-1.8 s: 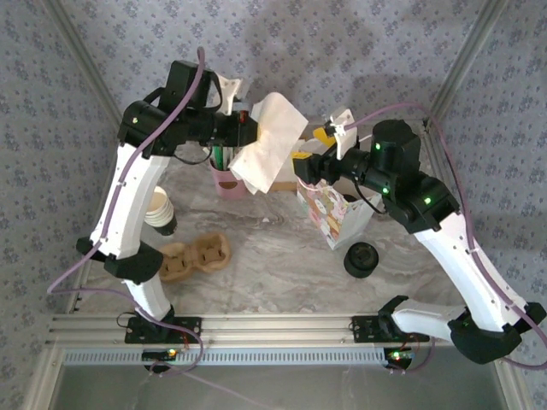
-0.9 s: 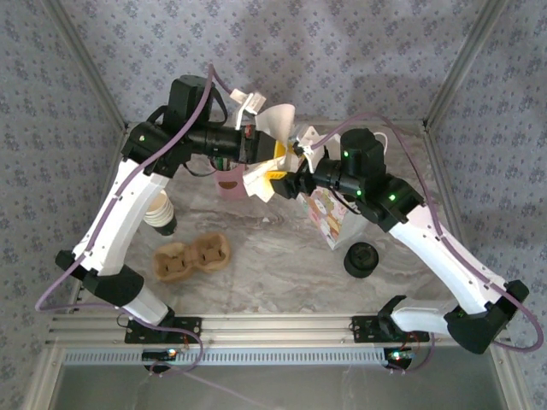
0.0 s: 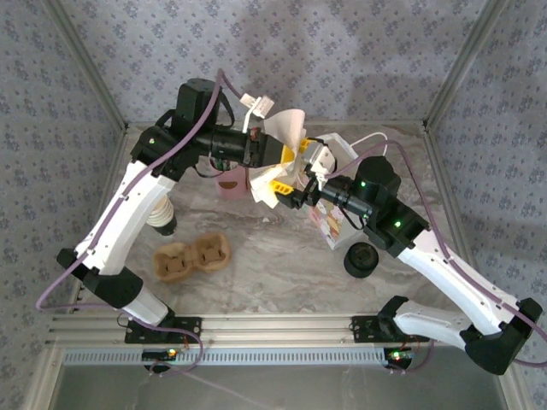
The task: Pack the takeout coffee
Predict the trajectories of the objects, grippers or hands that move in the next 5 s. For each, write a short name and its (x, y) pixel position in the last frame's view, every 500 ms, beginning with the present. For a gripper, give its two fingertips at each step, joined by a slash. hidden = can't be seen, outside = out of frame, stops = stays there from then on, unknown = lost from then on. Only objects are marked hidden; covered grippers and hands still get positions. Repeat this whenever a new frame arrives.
white paper napkin: (279, 158) (279, 162) (285, 175) (305, 167) (331, 152) (333, 149) (330, 150) (325, 154) (323, 168) (325, 180) (328, 182)
robot's left gripper: (292, 157)/(292, 157) (300, 168)/(300, 168) (293, 163)/(300, 162) (259, 150)/(283, 149) (236, 161)/(263, 161) (231, 166)/(258, 165) stops
robot's right gripper: (272, 180)/(292, 148) (277, 177)/(287, 160) (282, 178)/(283, 176) (304, 171)/(306, 169) (342, 142)/(344, 142) (339, 144)/(340, 145) (336, 145)/(337, 147) (336, 150)/(338, 151) (326, 168)/(328, 169) (326, 178)/(329, 179) (324, 177)/(334, 179)

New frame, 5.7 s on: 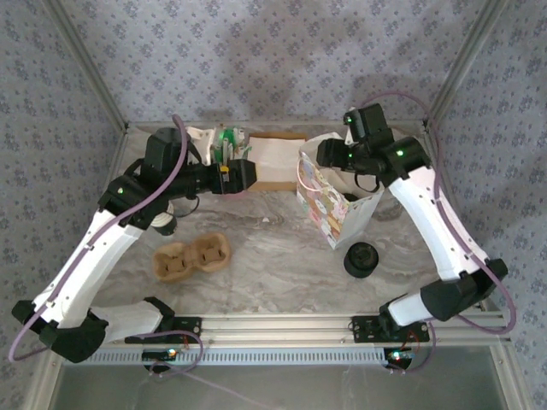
robot's left gripper: (229, 171)/(256, 170) (232, 194)/(257, 191) (267, 210)/(283, 209) (283, 209)/(298, 209) (286, 196)/(300, 194) (283, 193)/(297, 191) (272, 193)/(290, 191) (219, 202)/(250, 199) (188, 211)/(220, 214) (186, 204)/(217, 211) (177, 201)/(207, 206)
robot's right gripper: (324, 155)/(347, 159) (370, 139)/(395, 146) (413, 164)/(425, 177) (386, 186)/(395, 198) (365, 191)/(375, 202) (354, 198)/(365, 207) (362, 200)/(376, 212) (383, 187)/(407, 204) (391, 189)/(420, 200) (389, 186)/(418, 196) (379, 184)/(409, 191)

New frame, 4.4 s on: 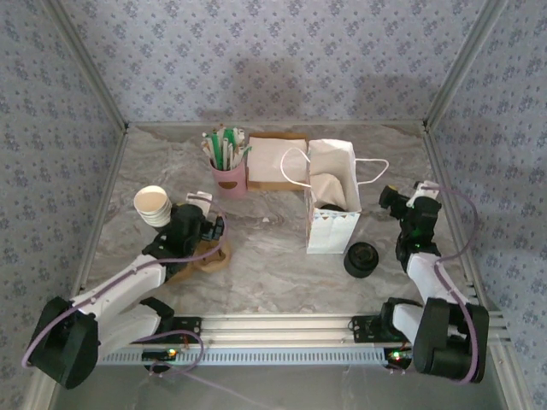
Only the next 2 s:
stack of paper cups: (156, 210) (148, 208) (141, 206) (138, 205) (134, 205)
robot's left gripper: (187, 207)/(218, 214) (177, 201)/(207, 206) (170, 200)/(200, 204) (170, 198)/(200, 200) (165, 194)/(195, 195)
robot's right gripper: (391, 187)/(420, 198) (380, 185)/(410, 191) (378, 185)/(408, 191) (372, 193)/(402, 197) (366, 196)/(396, 198)

